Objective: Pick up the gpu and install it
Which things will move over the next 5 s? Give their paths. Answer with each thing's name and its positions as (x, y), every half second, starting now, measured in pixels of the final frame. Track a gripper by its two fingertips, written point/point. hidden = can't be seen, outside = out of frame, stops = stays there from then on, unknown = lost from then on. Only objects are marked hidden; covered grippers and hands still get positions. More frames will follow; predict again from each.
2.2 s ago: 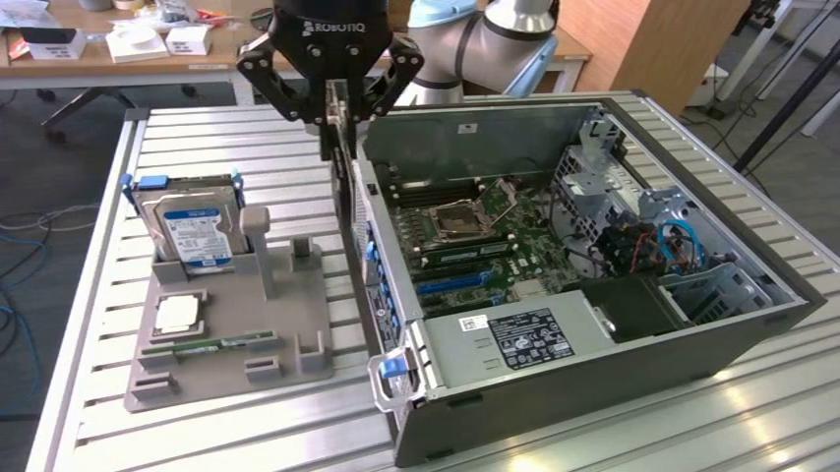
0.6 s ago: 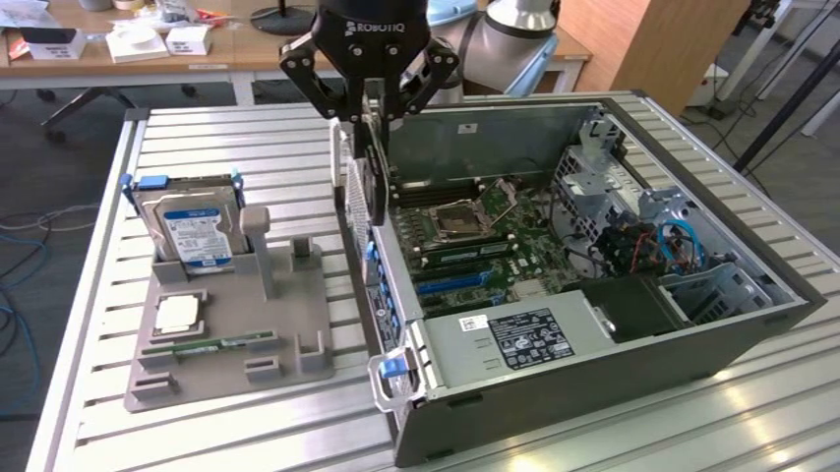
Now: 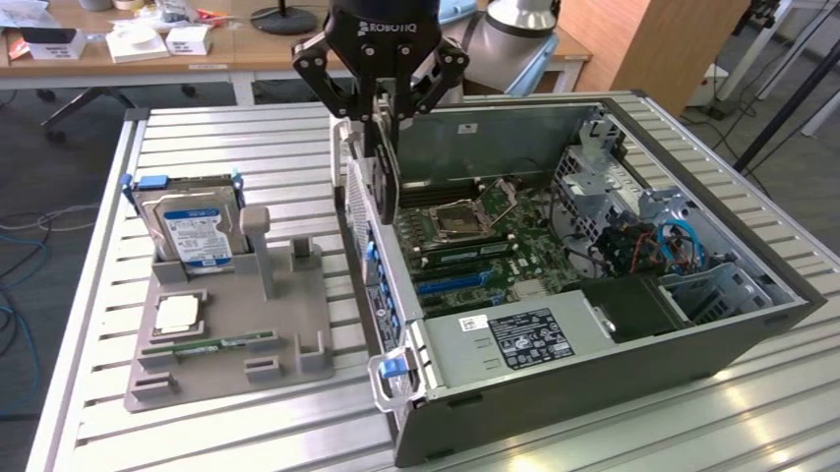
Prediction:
green graphics card with black cooler: (383, 155) (394, 154) (408, 152) (427, 151) (447, 149) (465, 148) (480, 146) (496, 144) (511, 143) (521, 142) (526, 142)
gripper: (382, 149)/(365, 150) (393, 149)/(375, 150) (407, 148)/(390, 149) (423, 146)/(406, 147) (443, 145)/(426, 146) (463, 143)/(446, 144) (480, 142)/(464, 143) (496, 140)/(481, 141) (512, 139)/(497, 140) (525, 138)/(511, 139) (531, 138)/(517, 139)

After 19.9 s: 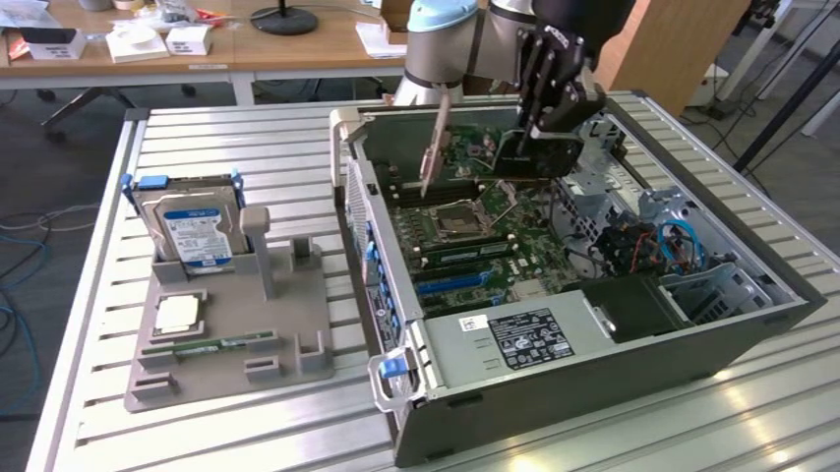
green graphics card with black cooler: (501, 151) (501, 153) (501, 155) (501, 158) (501, 161) (501, 164) (500, 165) (499, 167) (498, 169) stops
gripper: (517, 143)/(522, 153) (518, 144)/(523, 154) (518, 146)/(524, 156) (517, 148)/(524, 158) (517, 152)/(524, 161) (516, 154)/(523, 164) (515, 155)/(522, 165) (514, 156)/(521, 166) (512, 161)/(519, 170) stops

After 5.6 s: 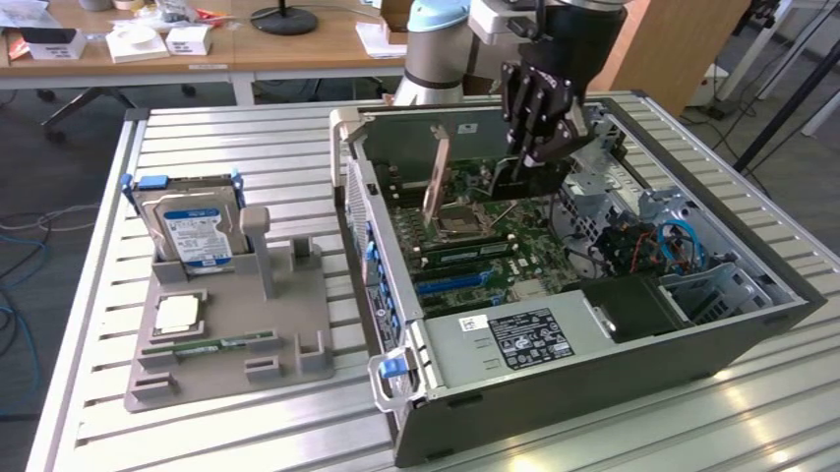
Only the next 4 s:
green graphics card with black cooler: (495, 178) (494, 180) (493, 183) (492, 185) (491, 187) (490, 189) (489, 193) (488, 196) (487, 199)
gripper: (510, 168)/(516, 178) (509, 170)/(516, 180) (509, 172)/(515, 181) (508, 173)/(515, 183) (507, 176)/(514, 186) (507, 178)/(513, 188) (506, 181)/(512, 191) (504, 185)/(511, 195) (503, 189)/(509, 199)

